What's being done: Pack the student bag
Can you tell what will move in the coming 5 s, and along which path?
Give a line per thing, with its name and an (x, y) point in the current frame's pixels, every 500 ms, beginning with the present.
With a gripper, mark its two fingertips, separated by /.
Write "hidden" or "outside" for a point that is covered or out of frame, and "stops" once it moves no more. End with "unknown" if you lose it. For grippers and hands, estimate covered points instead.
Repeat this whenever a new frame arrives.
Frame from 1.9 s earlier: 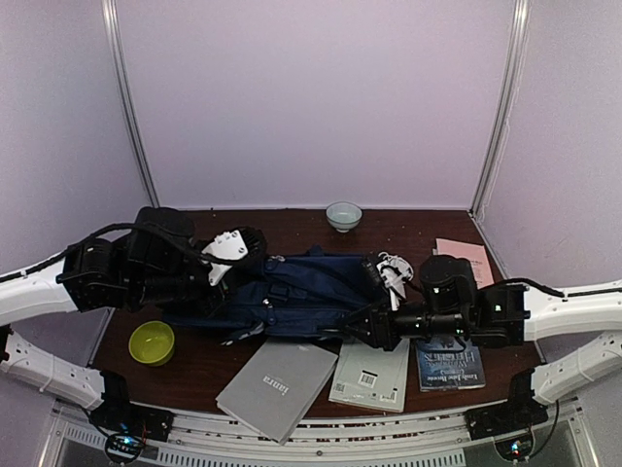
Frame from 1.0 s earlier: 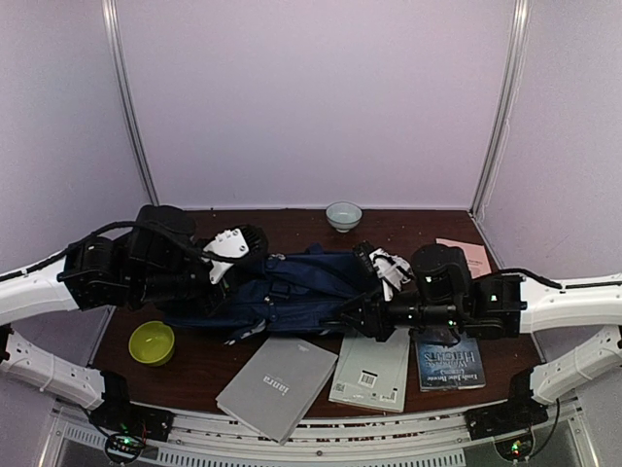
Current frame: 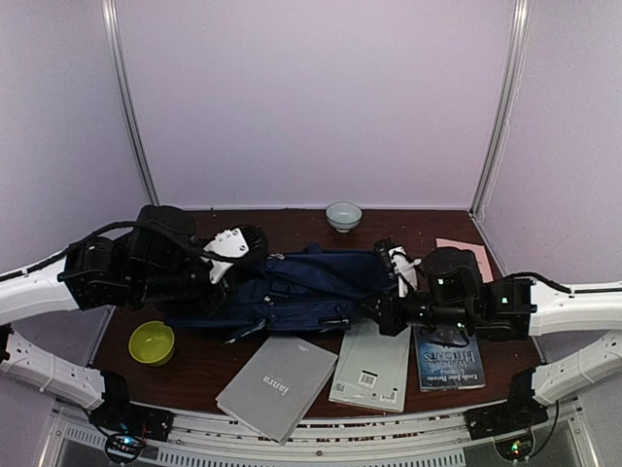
navy backpack: (278, 290) (276, 289) (274, 288) (274, 287) (275, 282) (278, 267) (279, 261) (272, 265) (256, 272) (262, 264) (270, 255)
left gripper: (231, 303)/(235, 297) (229, 301)/(233, 295) (226, 299)/(230, 293) (225, 299)/(229, 293) (228, 291)/(231, 285) (235, 271)/(235, 265) (252, 283)/(249, 278) (266, 306)/(261, 302) (285, 248)/(271, 249) (269, 242)/(258, 240) (249, 239)/(243, 235)
right gripper: (356, 310)/(360, 304) (343, 312)/(348, 305) (331, 314)/(337, 306) (332, 313)/(335, 307) (337, 292)/(339, 288) (344, 240)/(345, 236) (337, 210)/(338, 205) (308, 208)/(309, 204) (287, 211)/(288, 206) (308, 194)/(308, 189) (331, 175)/(331, 170)

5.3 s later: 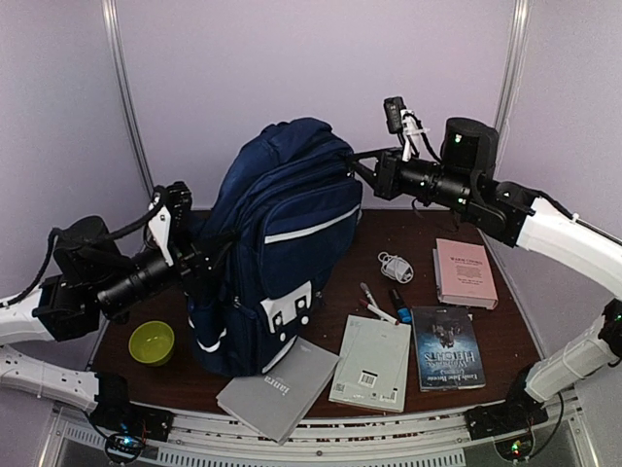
navy backpack: (275, 249) (279, 246) (282, 243) (283, 243) (280, 245) (270, 250) (257, 253) (250, 249) (256, 211) (262, 238) (269, 271)
left gripper: (236, 237)/(233, 232) (238, 178)/(218, 163) (243, 133)/(210, 109) (268, 176)/(252, 153) (258, 182)/(256, 177) (229, 197)/(227, 192) (216, 193)/(215, 189) (213, 184)/(212, 180) (203, 152)/(201, 148) (191, 214)/(188, 210) (229, 276)/(225, 269)
right gripper: (347, 162)/(347, 158) (339, 165)/(339, 160) (331, 167)/(331, 162) (331, 169)/(331, 164) (336, 180)/(337, 175) (352, 204)/(355, 199) (349, 227)/(351, 222) (355, 257)/(357, 252) (357, 272)/(360, 267) (355, 286)/(357, 278) (351, 283)/(352, 274)

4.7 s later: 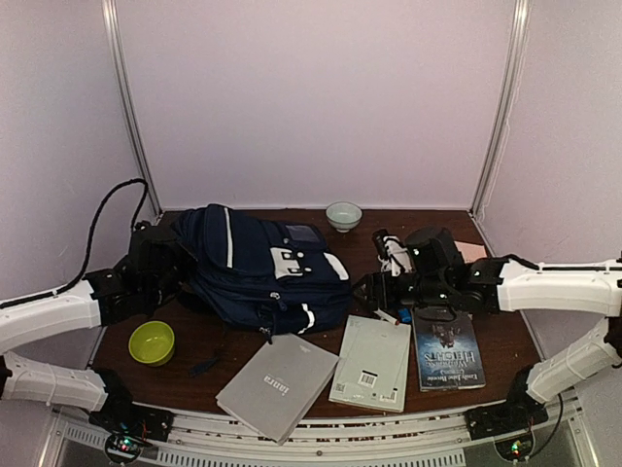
navy backpack: (263, 269) (272, 273) (280, 277) (279, 280) (278, 287) (278, 294) (276, 296) (273, 298) (271, 300) (262, 301) (257, 304)
gray ianra notebook: (278, 386) (278, 386) (278, 386) (279, 387) (287, 393) (295, 398) stops
pale green notebook with barcode: (371, 363) (372, 363) (372, 364) (373, 364) (377, 363) (381, 362) stops
left gripper: (191, 261)/(189, 256) (255, 286)/(250, 278) (296, 290)/(288, 279) (242, 223)/(234, 208) (232, 276)/(229, 263) (224, 320)/(224, 310) (225, 303)/(227, 291) (228, 297)/(231, 288) (231, 291)/(234, 286) (226, 278)/(230, 274) (221, 273)/(225, 269)
right gripper: (352, 295)/(354, 286) (350, 275)/(351, 266) (349, 256)/(349, 247) (352, 246)/(352, 237) (346, 250)/(344, 242) (342, 253)/(339, 246) (364, 264)/(357, 251) (377, 280)/(369, 265) (390, 295)/(382, 278) (403, 306)/(391, 298) (405, 308)/(395, 305)

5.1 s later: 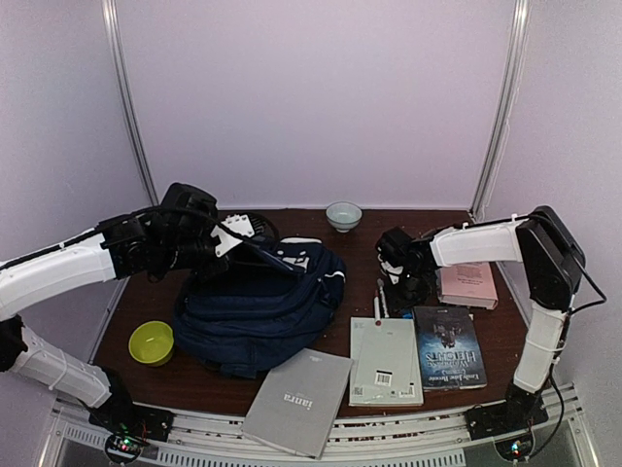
navy backpack: (257, 305) (256, 306) (253, 308) (252, 310) (255, 311) (259, 312) (288, 324) (255, 317) (239, 307) stops
black and blue highlighter: (401, 306) (402, 283) (294, 241) hidden hidden hidden (272, 297) (244, 278) (227, 265) stops
left gripper: (220, 272)/(224, 269) (216, 271)/(220, 267) (215, 267)/(219, 263) (209, 269)/(213, 266) (206, 270)/(210, 266) (207, 270)/(211, 266) (212, 275)/(216, 271) (208, 262)/(212, 258) (198, 256)/(202, 252) (200, 259)/(204, 255) (201, 261)/(205, 257)
right gripper: (404, 307)/(397, 305) (405, 288)/(398, 285) (304, 261)/(302, 255) (244, 289)/(244, 282) (232, 288)/(232, 282) (238, 289)/(239, 279) (301, 291)/(299, 271) (359, 270)/(352, 257) (382, 307)/(370, 299) (385, 316)/(370, 313) (378, 313)/(370, 311)

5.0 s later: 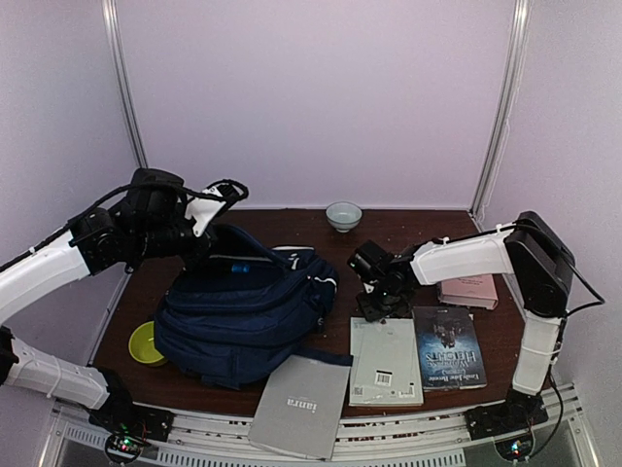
navy backpack: (242, 309) (243, 310) (252, 316) (255, 319) (257, 321) stops
black and blue highlighter: (229, 268) (230, 268) hidden (239, 275) (242, 277) (243, 277) (243, 277) (244, 279) (244, 279) (244, 279) hidden
white marker with red cap: (378, 307) (333, 250) (229, 290) (244, 284) (247, 283) (248, 283) (248, 283) (250, 286) (250, 286) (250, 286) hidden
white pen with clear cap: (383, 300) (383, 300) hidden hidden hidden (383, 300) (383, 300) (383, 300) (375, 300) (368, 260) (260, 282)
left gripper: (201, 261)/(205, 257) (202, 262)/(206, 258) (203, 269)/(207, 265) (203, 272)/(207, 268) stops
right gripper: (380, 316)/(372, 314) (338, 267)/(338, 259) (244, 296)/(244, 289) (248, 290)/(248, 281) (268, 299)/(267, 277) (323, 290)/(316, 267) (391, 292)/(374, 289) (388, 306)/(377, 305) (378, 304)/(371, 302) (373, 270)/(369, 264) (273, 291)/(273, 285)

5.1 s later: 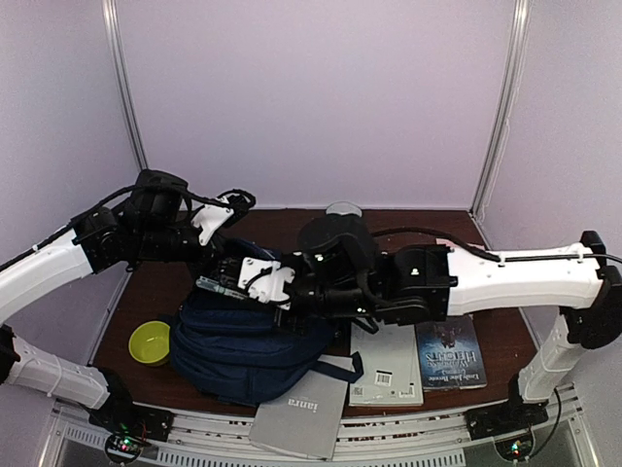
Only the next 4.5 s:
navy backpack: (259, 324) (259, 323) (259, 323) (259, 323) (264, 307) (278, 295) (294, 311) (294, 319) (290, 319) (288, 321)
black and blue highlighter: hidden hidden (244, 278) (244, 278) (244, 274) hidden (269, 287) (271, 291) stops
white marker with red cap: hidden hidden (250, 286) (250, 286) (250, 269) (259, 259) (275, 286) (278, 294) stops
white pen with clear cap: (227, 290) hidden (254, 286) (254, 286) (255, 269) (266, 256) (283, 282) (285, 291) stops
left gripper: (205, 275)/(209, 271) (205, 275)/(209, 271) (205, 275)/(209, 271) (205, 275)/(209, 271) (220, 257)/(223, 252) (249, 238)/(253, 233) (264, 266)/(268, 262) (260, 274)/(264, 270) (252, 274)/(255, 270) (250, 276)/(254, 272)
right gripper: (243, 299)/(244, 292) (252, 294)/(252, 283) (265, 309)/(269, 282) (273, 291)/(271, 283) (286, 236)/(286, 229) (293, 204)/(293, 198) (307, 230)/(306, 224) (357, 227)/(353, 218) (382, 253)/(371, 243) (391, 272)/(377, 264)

